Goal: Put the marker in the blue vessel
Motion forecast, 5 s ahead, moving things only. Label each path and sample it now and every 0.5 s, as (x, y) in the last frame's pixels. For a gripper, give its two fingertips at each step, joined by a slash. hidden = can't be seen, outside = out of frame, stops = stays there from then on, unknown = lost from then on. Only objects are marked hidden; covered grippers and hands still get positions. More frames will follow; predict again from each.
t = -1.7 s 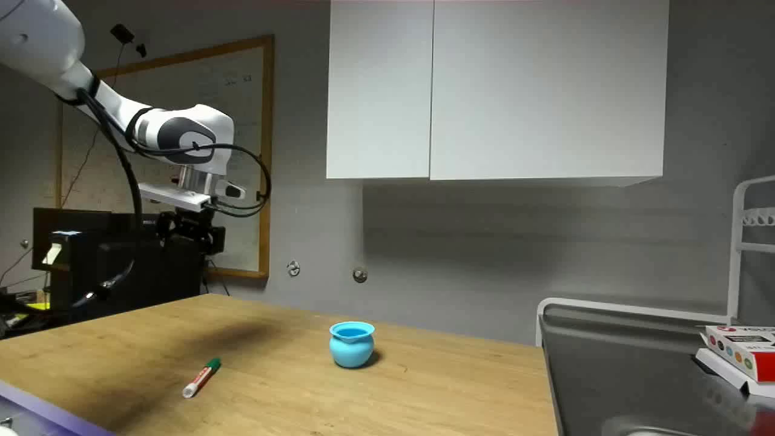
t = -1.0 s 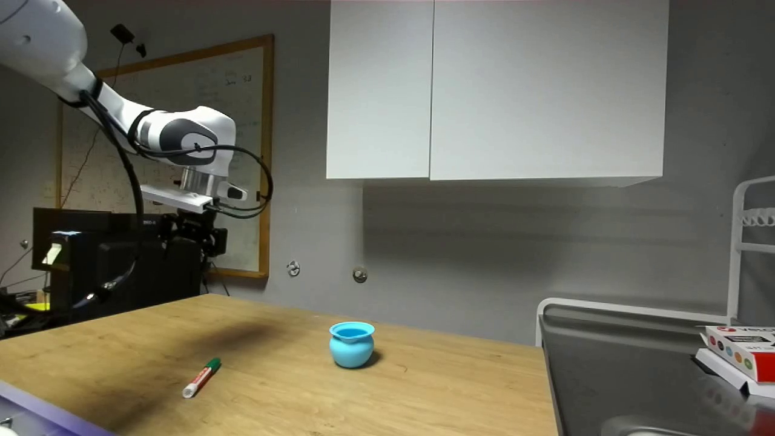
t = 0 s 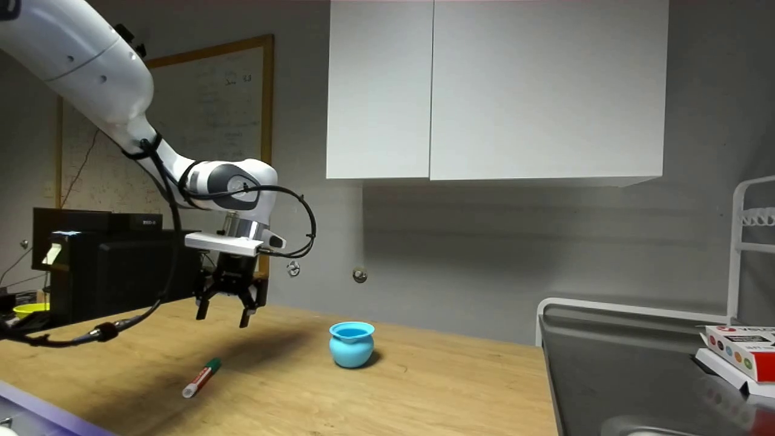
gripper: (242, 328)/(202, 321) (239, 342)/(198, 334) (248, 358)/(206, 351) (231, 371)/(188, 365) (218, 379)/(178, 374) (199, 370)/(186, 369) (189, 338)/(185, 338) (205, 339)/(179, 338) (222, 359)/(177, 358) (228, 379)/(184, 377) (231, 381)/(199, 380)

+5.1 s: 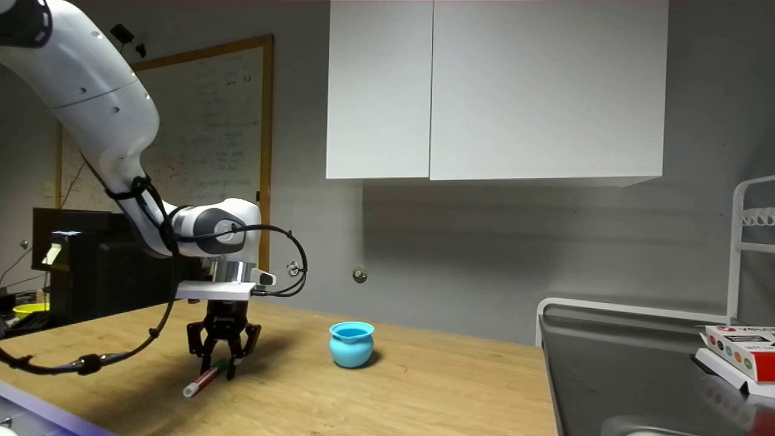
marker with green cap: (206, 377) (214, 375) (211, 331) (229, 281) (272, 238) (309, 225) (316, 249) (330, 280) (343, 287) (357, 292) (361, 302)
gripper: (230, 380)/(205, 379) (225, 377)/(215, 377) (220, 341)/(210, 341) (226, 268)/(218, 269) (273, 223)/(266, 225) (317, 220)/(311, 221) (322, 250)/(317, 249) (334, 284)/(330, 282) (355, 288)/(351, 285) (363, 294)/(359, 290) (372, 314)/(368, 311)

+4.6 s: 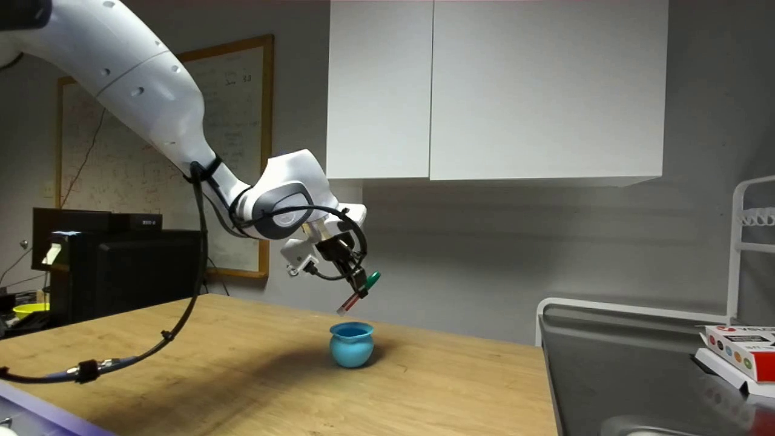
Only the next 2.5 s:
marker with green cap: (360, 293) (361, 305) (363, 316) (364, 327) (359, 333) (355, 339)
gripper: (365, 298)/(361, 294) (373, 316)/(369, 313) (370, 324)/(367, 321) (369, 330)/(362, 325) (368, 328)/(353, 316) (364, 309)/(349, 297)

